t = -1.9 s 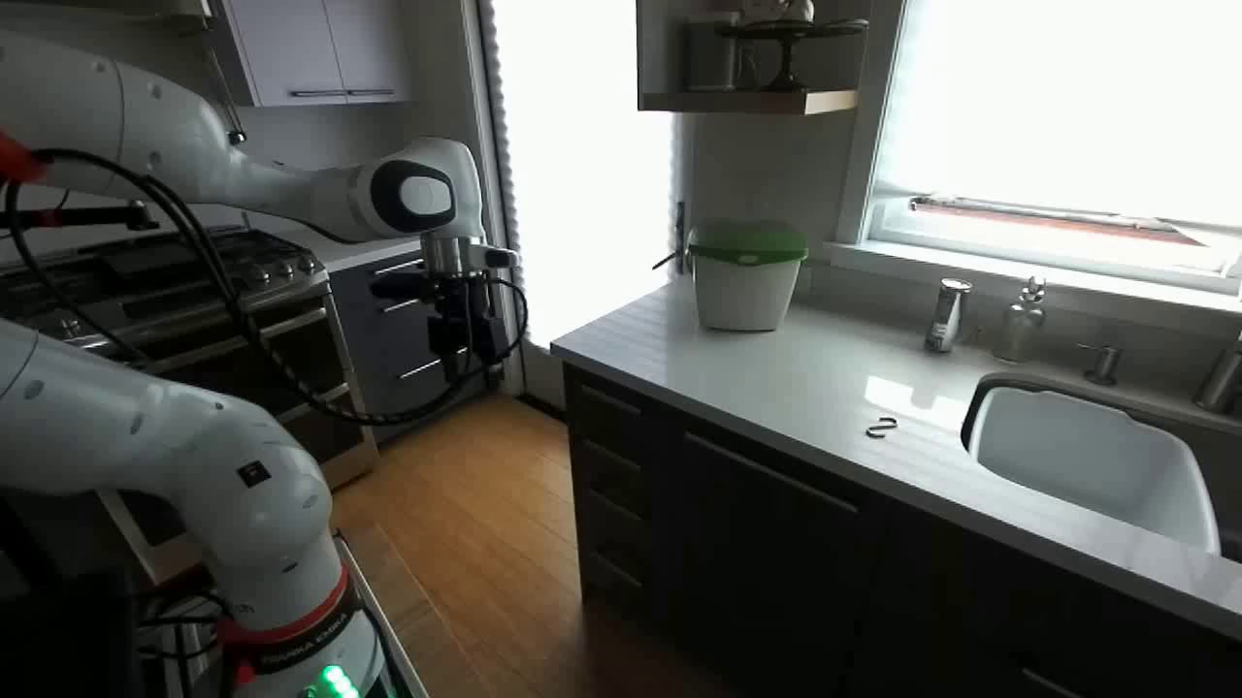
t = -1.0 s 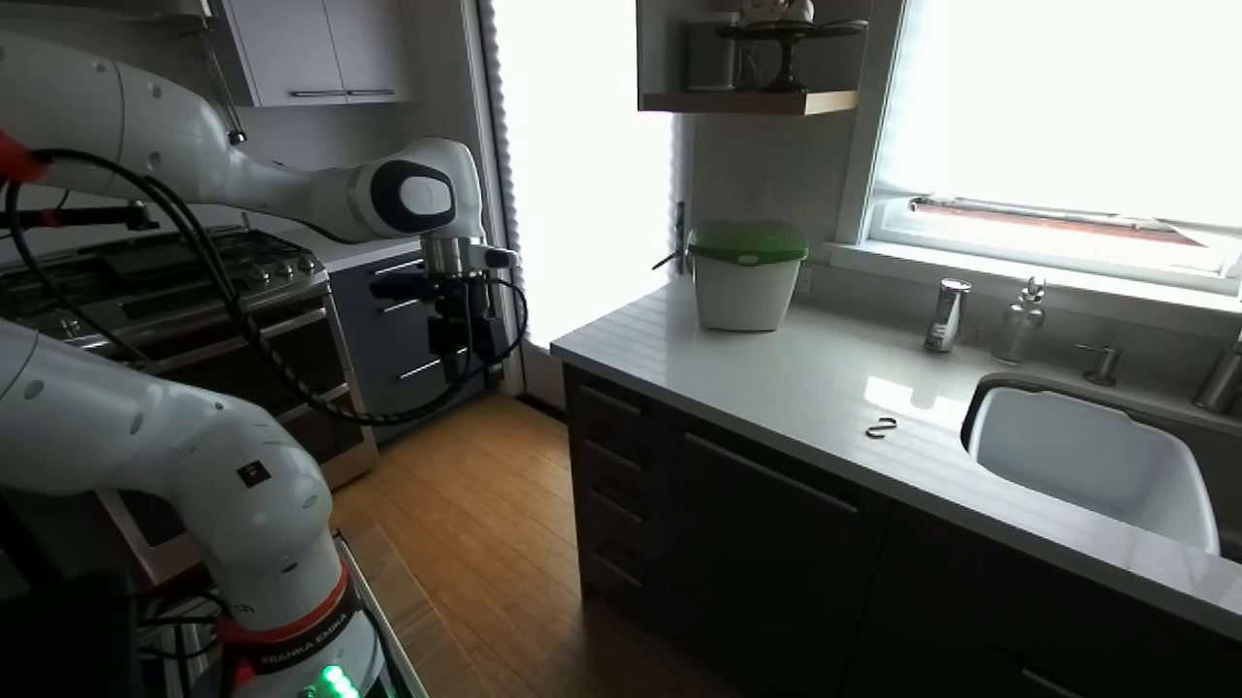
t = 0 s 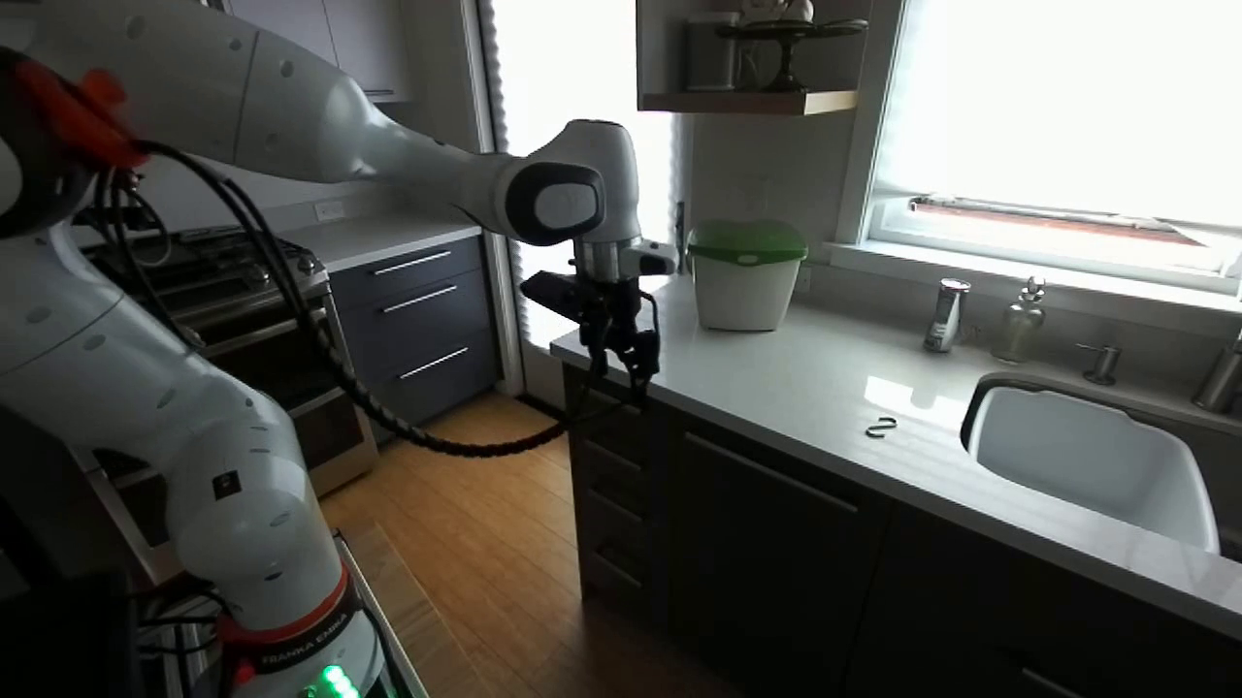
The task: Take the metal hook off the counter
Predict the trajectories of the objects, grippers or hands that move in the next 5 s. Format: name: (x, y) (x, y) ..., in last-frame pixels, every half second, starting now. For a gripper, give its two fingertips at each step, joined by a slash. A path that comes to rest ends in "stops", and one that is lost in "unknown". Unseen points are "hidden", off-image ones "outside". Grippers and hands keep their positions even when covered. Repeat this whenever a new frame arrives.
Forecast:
gripper: (639, 399)/(604, 378) (731, 387)/(693, 368) (761, 387)/(724, 368) (796, 405)/(767, 381) (847, 422)/(827, 395) (888, 419)/(870, 390) (895, 416)/(875, 387) (908, 415)/(886, 394) (898, 401)/(892, 397) (900, 410)/(899, 410) (899, 415)/(899, 415)

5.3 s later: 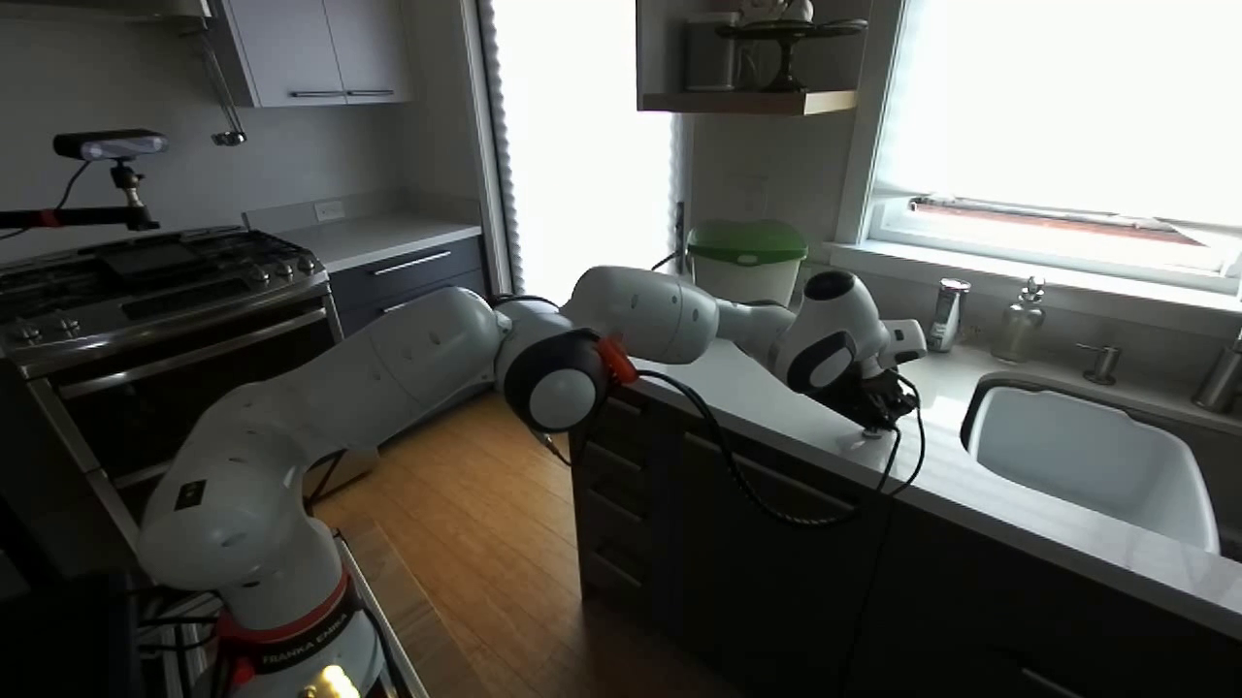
metal S-shaped hook: (875, 427) (868, 432) (862, 436) (855, 443) (849, 447) (846, 449) stops
gripper: (895, 418)/(894, 418) (890, 425)/(890, 425) (882, 425)/(881, 425) (869, 432)/(869, 432) (873, 441)/(873, 441) (869, 442)/(869, 442) (861, 443)/(860, 443) (856, 444)/(856, 443) (870, 422)/(869, 422) (881, 402)/(879, 402) (832, 382)/(804, 370)

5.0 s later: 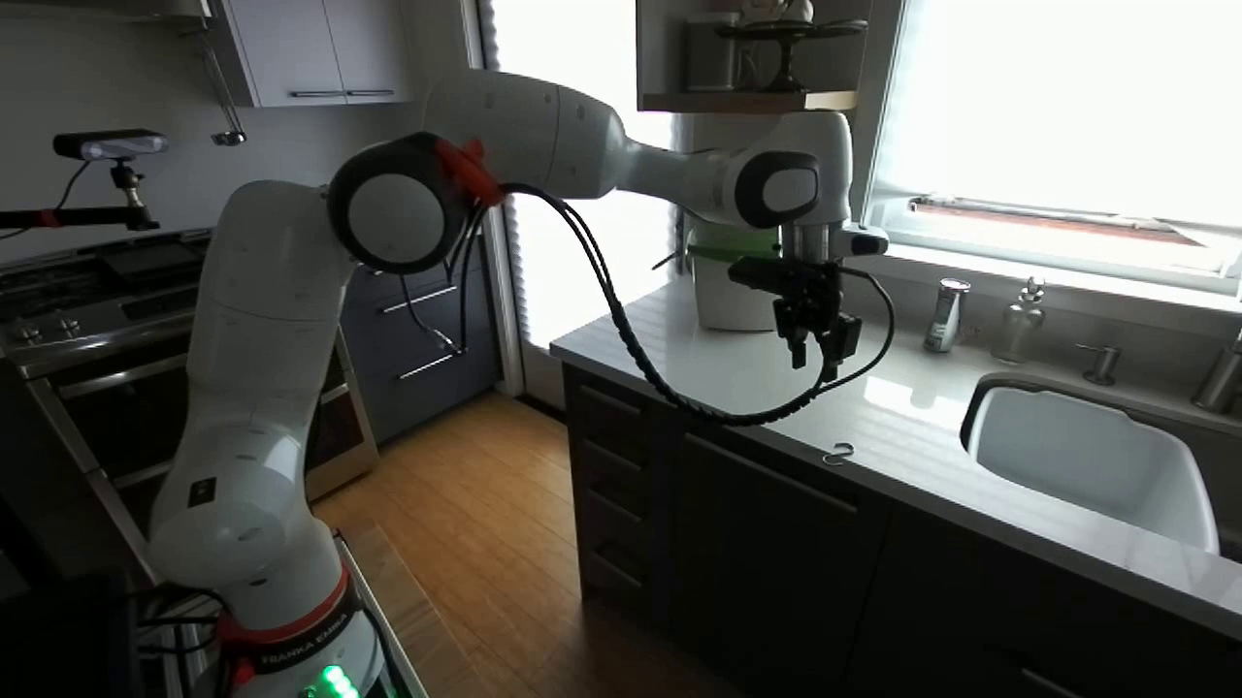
gripper: (832, 382)/(804, 370) (806, 385)/(767, 361) (808, 399)/(771, 370) (805, 495)/(782, 440) (807, 508)/(787, 450) (807, 493)/(792, 435) (820, 495)/(815, 439) (826, 490)/(827, 439) (826, 479)/(827, 432) (824, 466)/(826, 434) (827, 462)/(829, 451)

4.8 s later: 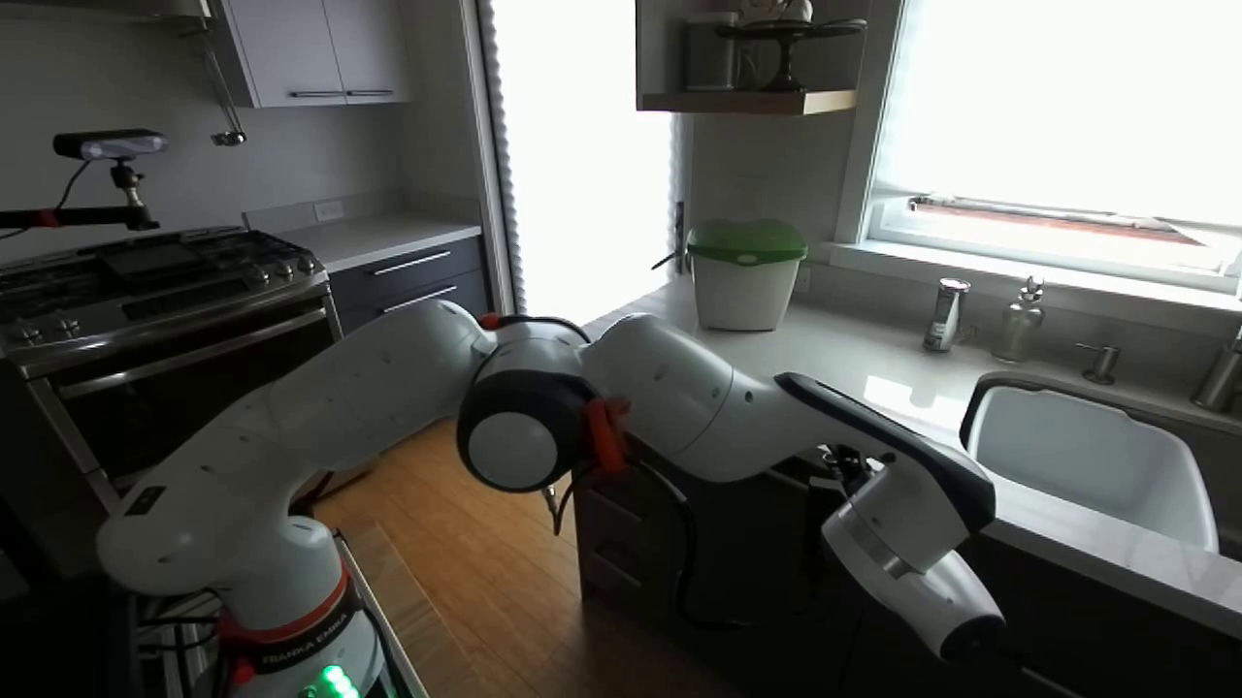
gripper: (826, 463)/(828, 446) (824, 454)/(824, 450) (805, 453)/(805, 449) (806, 475)/(805, 471) (812, 496)/(811, 493) (812, 492)/(811, 489) (810, 493)/(809, 490) (808, 497)/(808, 494) stops

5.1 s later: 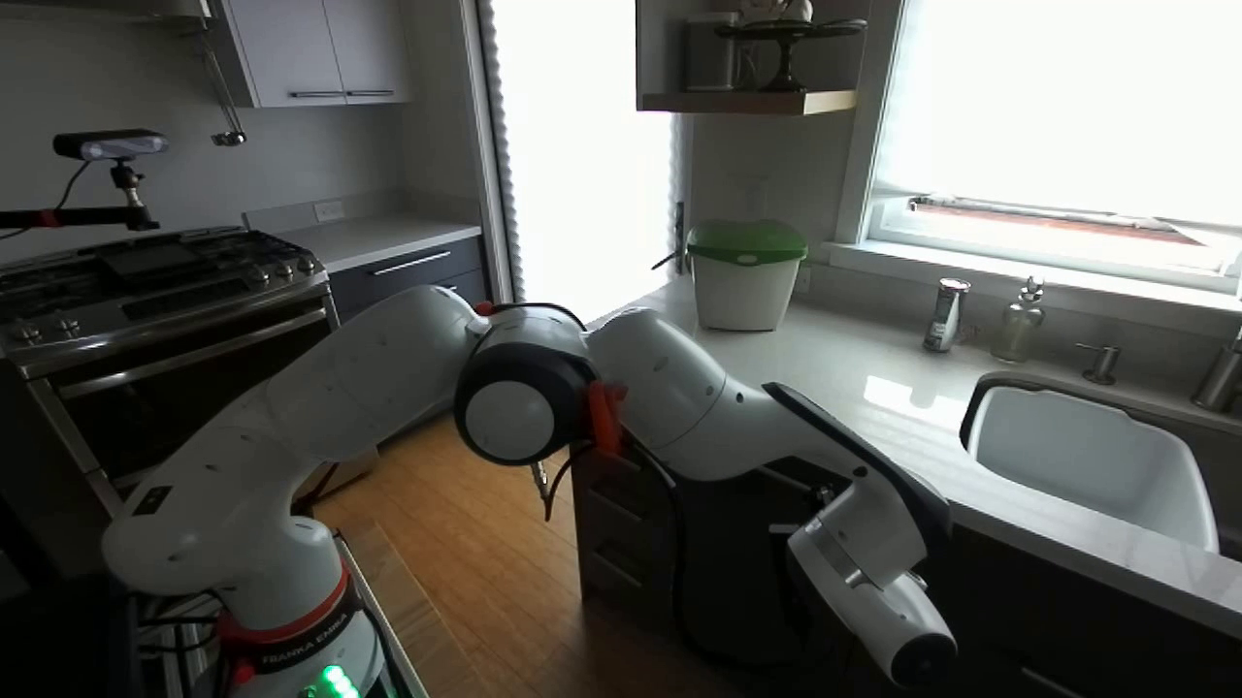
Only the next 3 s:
gripper: (806, 503)/(805, 499) (807, 503)/(806, 500) (809, 505)/(809, 502) (805, 526)/(804, 509) (803, 561)/(802, 516) (812, 545)/(797, 488) (815, 462)/(783, 411)

